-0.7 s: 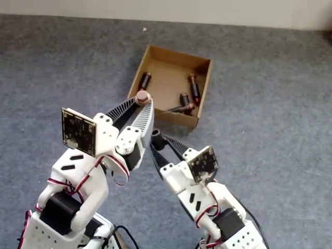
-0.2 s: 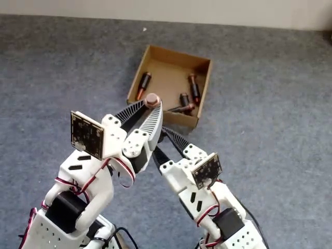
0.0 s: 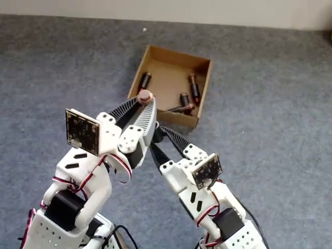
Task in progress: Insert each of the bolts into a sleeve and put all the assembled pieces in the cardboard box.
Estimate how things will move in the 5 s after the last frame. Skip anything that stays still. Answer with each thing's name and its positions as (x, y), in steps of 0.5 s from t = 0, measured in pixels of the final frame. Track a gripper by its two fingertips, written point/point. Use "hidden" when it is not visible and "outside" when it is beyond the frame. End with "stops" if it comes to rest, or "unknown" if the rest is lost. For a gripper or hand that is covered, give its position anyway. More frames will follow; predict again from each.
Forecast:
copper hex bolt: (146, 107) (150, 112) (161, 131) (177, 123) (187, 125) (180, 92) (174, 91) (161, 95) (153, 96) stops
black cylindrical sleeve: (157, 132) (158, 133) (161, 133) (177, 123) (187, 125) (179, 92) (174, 90) (160, 93) (153, 95) stops
left gripper: (140, 97)/(154, 98) (143, 102)/(157, 102) (154, 114)/(178, 127) (119, 121)/(147, 128) (81, 136)/(103, 139) (89, 148)/(106, 150) (89, 148)/(106, 150) (89, 148)/(106, 150) (83, 148)/(101, 149) (76, 150)/(93, 151) (80, 153)/(97, 154)
right gripper: (150, 136)/(161, 127) (152, 136)/(162, 127) (156, 136)/(168, 128) (170, 125)/(183, 118) (180, 126)/(193, 121) (172, 95)/(186, 92) (168, 93)/(179, 90) (172, 102)/(188, 97) (179, 118)/(195, 114) (185, 136)/(195, 134) (193, 140)/(199, 139)

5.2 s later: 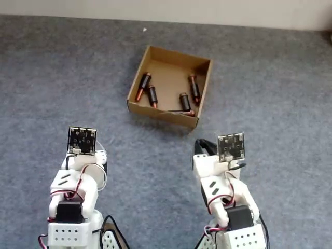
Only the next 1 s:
left gripper: (83, 154)/(100, 155) (86, 159)/(100, 161) (89, 165)/(100, 167)
right gripper: (197, 140)/(202, 139) (199, 156)/(205, 155) (201, 171)/(207, 170)

